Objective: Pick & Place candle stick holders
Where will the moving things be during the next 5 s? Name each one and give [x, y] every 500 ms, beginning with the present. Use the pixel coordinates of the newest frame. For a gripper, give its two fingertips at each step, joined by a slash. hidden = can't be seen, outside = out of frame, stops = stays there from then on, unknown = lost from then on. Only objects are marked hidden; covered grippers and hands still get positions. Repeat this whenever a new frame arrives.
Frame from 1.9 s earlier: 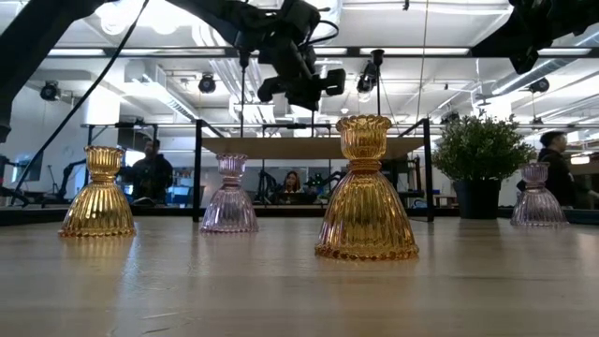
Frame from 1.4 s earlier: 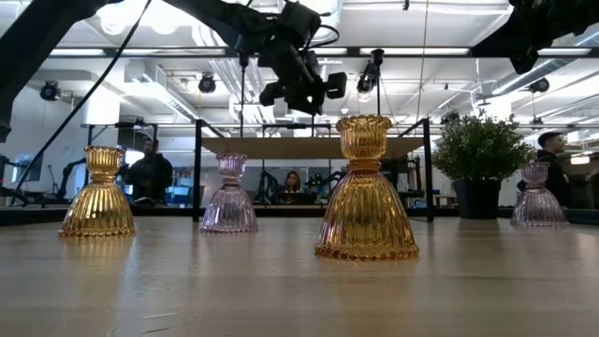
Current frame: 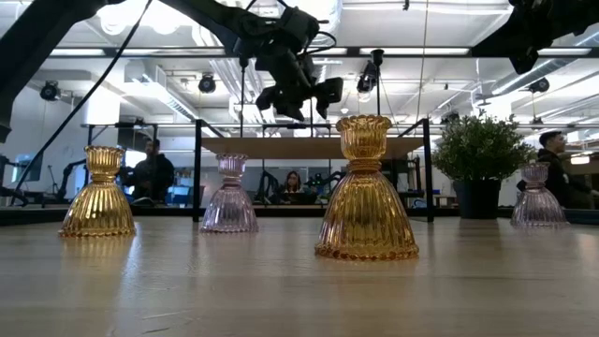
robot's left gripper: [301, 118]/[322, 116] [298, 112]/[322, 110] [299, 92]/[323, 86] [302, 61]/[320, 40] outside outside [135, 15]/outside [73, 109]/[45, 83] [94, 178]/[90, 168] [114, 183]/[116, 172] [114, 196]/[118, 185]

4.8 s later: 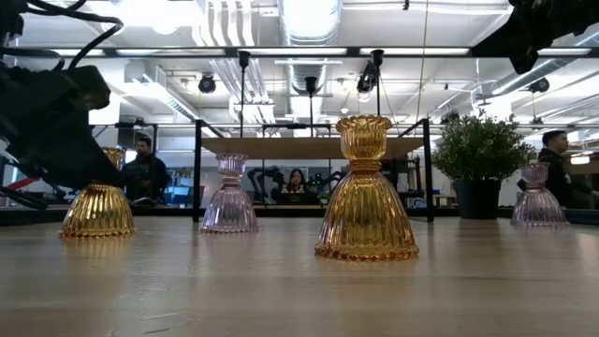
amber glass candlestick holder: [99, 191] [99, 191] [104, 187] [111, 177] [161, 89] [215, 77] [240, 96] [242, 115] [237, 124] stops
robot's left gripper: [115, 193]/[118, 181] [117, 197]/[121, 182] [124, 190]/[126, 183] [134, 177]/[136, 168] [177, 88]/[181, 77] [230, 75]/[237, 68] [248, 95]/[255, 92] [246, 112]/[254, 111] [240, 123]/[248, 122] stops

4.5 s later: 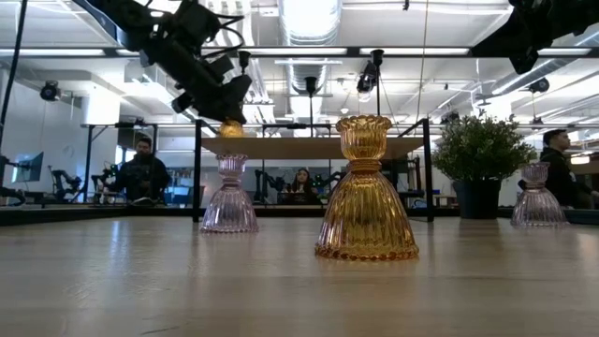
robot's left gripper: [234, 124]/[242, 123] [236, 124]/[244, 123] [236, 124]/[246, 122] [237, 122]/[248, 121] [227, 122]/[247, 122] [209, 88]/[224, 74] [186, 54]/[176, 18] [196, 100]/[165, 84] [206, 161]/[192, 162] [229, 184]/[231, 190] [243, 192]/[256, 192]

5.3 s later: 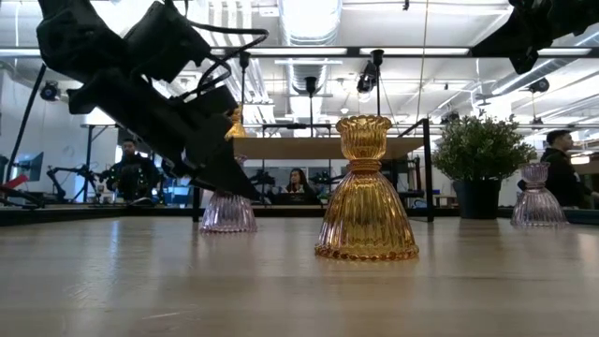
purple glass candlestick holder: [228, 193] [236, 161] [245, 129] [253, 96] [254, 105] [256, 113] [257, 118] stops
robot's left gripper: [244, 200]/[253, 200] [262, 151]/[268, 145] [267, 80]/[275, 73] [258, 98]/[268, 95] [262, 116]/[274, 114] [259, 118]/[270, 117] [264, 123]/[275, 121] [264, 124]/[275, 122] [261, 125]/[276, 124] [261, 123]/[282, 122] [266, 102]/[291, 98]

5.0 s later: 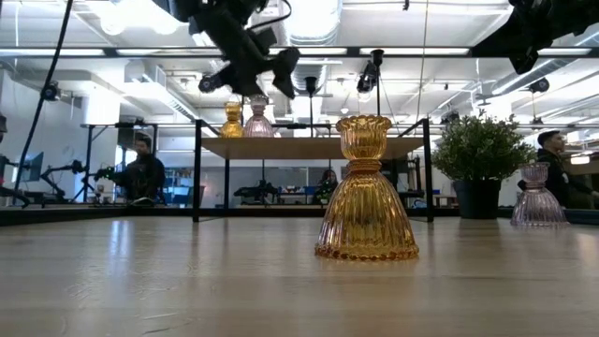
robot's left gripper: [266, 102]/[291, 98] [315, 23]/outside [252, 4]/outside [244, 109]/[199, 95] [269, 103]/[277, 90] [210, 12]/outside [196, 9]/outside [196, 18]/outside [193, 31]/[187, 13] [186, 46]/[171, 27] [184, 92]/[161, 80]
robot's right gripper: [470, 54]/[470, 54] [470, 54]/[470, 54] [470, 54]/[470, 54] [470, 54]/[470, 54] [470, 54]/[470, 54] [470, 54]/[470, 54] [447, 20]/[447, 20] outside outside outside [473, 92]/[473, 92]

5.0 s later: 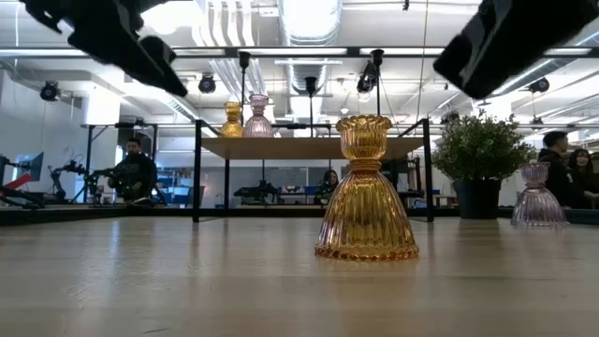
amber glass candlestick holder: [366, 188] [366, 188] [348, 188] [326, 188] [268, 189] [248, 190] [248, 190] [248, 190] [254, 190] stops
robot's left gripper: [184, 92]/[161, 80] [206, 116]/[184, 104] [206, 116]/[184, 104] [171, 148]/[131, 132] [169, 181]/[122, 161] [175, 191]/[134, 167] [214, 178]/[180, 160] [240, 188]/[216, 174] [258, 186]/[247, 178] [274, 200]/[266, 191] [279, 198]/[273, 191]
robot's right gripper: [473, 92]/[473, 92] [459, 180]/[448, 185] [409, 212]/[399, 218] [352, 179]/[349, 188] [296, 154]/[298, 164] [342, 125]/[339, 133] [422, 35]/[422, 35] [473, 32]/[473, 32] [478, 36]/[478, 36] [480, 43]/[480, 43] [480, 43]/[480, 43]

